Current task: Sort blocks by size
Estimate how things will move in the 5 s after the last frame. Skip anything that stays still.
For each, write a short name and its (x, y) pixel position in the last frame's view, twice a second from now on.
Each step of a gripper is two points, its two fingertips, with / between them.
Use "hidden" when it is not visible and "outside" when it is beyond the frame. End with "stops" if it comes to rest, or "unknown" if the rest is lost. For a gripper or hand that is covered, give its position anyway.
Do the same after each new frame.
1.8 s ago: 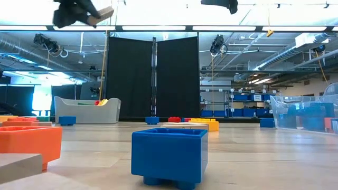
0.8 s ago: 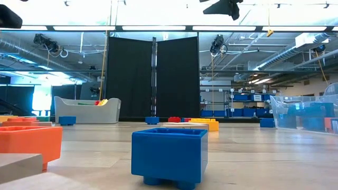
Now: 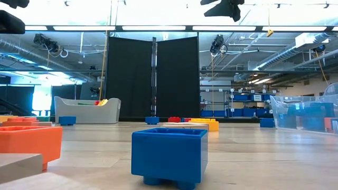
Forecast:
small blue brick: (152, 120) (152, 120) (152, 120) (152, 120) (152, 120) (152, 120) (152, 120) (152, 120) (152, 120) (152, 120) (160, 120)
robot's left gripper: outside (12, 66)/outside (98, 41)/(99, 44) (128, 46)/(127, 42) (118, 44)/(117, 39) (109, 34)/(108, 30) (99, 34)/(98, 31) (101, 30)/(101, 27) (103, 26)/(103, 22) (103, 26)/(103, 22) (100, 32)/(100, 28)
robot's right gripper: (200, 5)/(204, 16) (200, 5)/(204, 16) (199, 3)/(203, 15) (187, 5)/(192, 16) (164, 54)/(173, 60) (145, 100)/(158, 103) (145, 112)/(156, 113) (150, 114)/(157, 112) (153, 118)/(156, 115) (149, 118)/(153, 116) (135, 103)/(143, 104)

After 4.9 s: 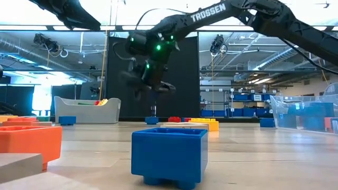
small blue brick: (152, 120) (196, 120) (264, 121) (253, 122) (244, 122) (244, 122) (245, 122) (247, 121) (255, 90) (293, 78) (319, 106)
robot's left gripper: (101, 29)/(101, 26) (97, 33)/(97, 30) (94, 31)/(94, 26) (95, 30)/(95, 25) (95, 30)/(95, 25) (95, 30)/(95, 26) (96, 32)/(97, 28) (100, 34)/(100, 30) (104, 25)/(105, 20) (109, 24)/(110, 20) (117, 42)/(120, 37)
robot's right gripper: (136, 108)/(145, 109) (138, 106)/(143, 107) (153, 122)/(154, 122) (184, 84)/(184, 84) (227, 89)/(230, 89) (227, 108)/(240, 110) (240, 126)/(254, 125) (242, 125)/(249, 125) (238, 94)/(245, 96) (283, 82)/(294, 84) (308, 81)/(321, 84)

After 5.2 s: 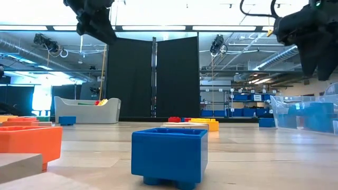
green brick: (41, 121) (41, 121) (41, 121) (41, 121) (41, 121) (43, 121) (52, 122) (64, 122) stops
robot's left gripper: (113, 45)/(117, 41) (94, 54)/(101, 51) (74, 70)/(85, 71) (60, 84)/(72, 92) (42, 106)/(41, 115) (44, 112)/(38, 119) (68, 107)/(67, 115) (65, 96)/(80, 103) (63, 101)/(88, 109) (56, 103)/(81, 111) (58, 106)/(89, 112)
robot's right gripper: (308, 76)/(323, 81) (293, 64)/(306, 71) (291, 63)/(303, 70) (292, 62)/(302, 70) (286, 59)/(297, 68) (280, 54)/(292, 66) (276, 51)/(289, 64) (275, 51)/(287, 63) (276, 51)/(287, 63) (277, 51)/(286, 63) (282, 44)/(281, 58)

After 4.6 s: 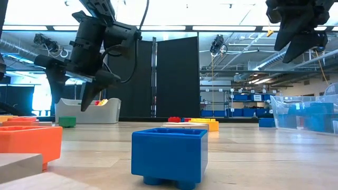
green brick: (67, 122) (67, 122) (67, 122) (73, 107) (81, 87) (82, 86) (80, 96) (79, 101) stops
robot's left gripper: (56, 103)/(82, 111) (62, 109)/(93, 114) (49, 120)/(82, 124) (63, 130)/(80, 131) (81, 103)/(93, 101) (79, 83)/(90, 82) (77, 100)/(87, 99) (72, 100)/(85, 101) (87, 83)/(97, 82) (95, 65)/(105, 62) (96, 69)/(105, 66)
robot's right gripper: (277, 51)/(285, 63) (290, 41)/(286, 57) (304, 31)/(294, 53) (304, 31)/(294, 52) (294, 25)/(285, 48) (244, 7)/(245, 30) outside/(222, 24) (201, 9)/(210, 35) (192, 27)/(200, 46) (194, 36)/(203, 46) (246, 69)/(251, 69)

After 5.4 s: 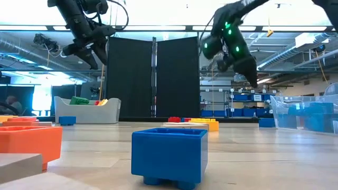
small blue brick: (321, 122) (321, 122) (323, 122) (327, 122) stops
flat wooden block: hidden hidden hidden hidden (273, 123) hidden (261, 123) (248, 123) (241, 123) stops
robot's left gripper: (98, 69)/(107, 65) (101, 67)/(110, 63) (108, 64)/(117, 59) (108, 64)/(117, 58) (115, 59)/(124, 53) stops
robot's right gripper: (256, 88)/(256, 85) (293, 105)/(288, 102) (283, 120)/(277, 117) (299, 123)/(287, 121) (273, 122)/(269, 120) (269, 114)/(263, 114) (261, 122)/(252, 121) (246, 122)/(244, 121) (238, 116)/(240, 117) (238, 115)/(234, 116) (241, 124)/(237, 124)

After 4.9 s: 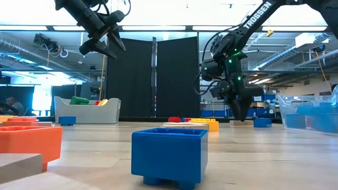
flat wooden block: (242, 123) (240, 123) (242, 123) (243, 123) (235, 110) (215, 63) (202, 21) (199, 14) (196, 9) (197, 10) (193, 6)
robot's left gripper: (117, 58)/(125, 51) (117, 58)/(125, 51) (117, 58)/(125, 51) (117, 58)/(125, 51) (123, 53)/(130, 45) (124, 52)/(132, 44) (156, 40)/(160, 30) (181, 19)/(187, 12) (198, 16)/(208, 9) (198, 14)/(208, 8) (202, 12)/(205, 10)
robot's right gripper: (244, 124)/(238, 123) (238, 123)/(237, 123) (234, 110)/(231, 109) (244, 124)/(242, 123) (240, 122)/(239, 122) (210, 58)/(212, 61) (198, 21)/(201, 25) (195, 5)/(198, 10) (192, 2)/(195, 6) stops

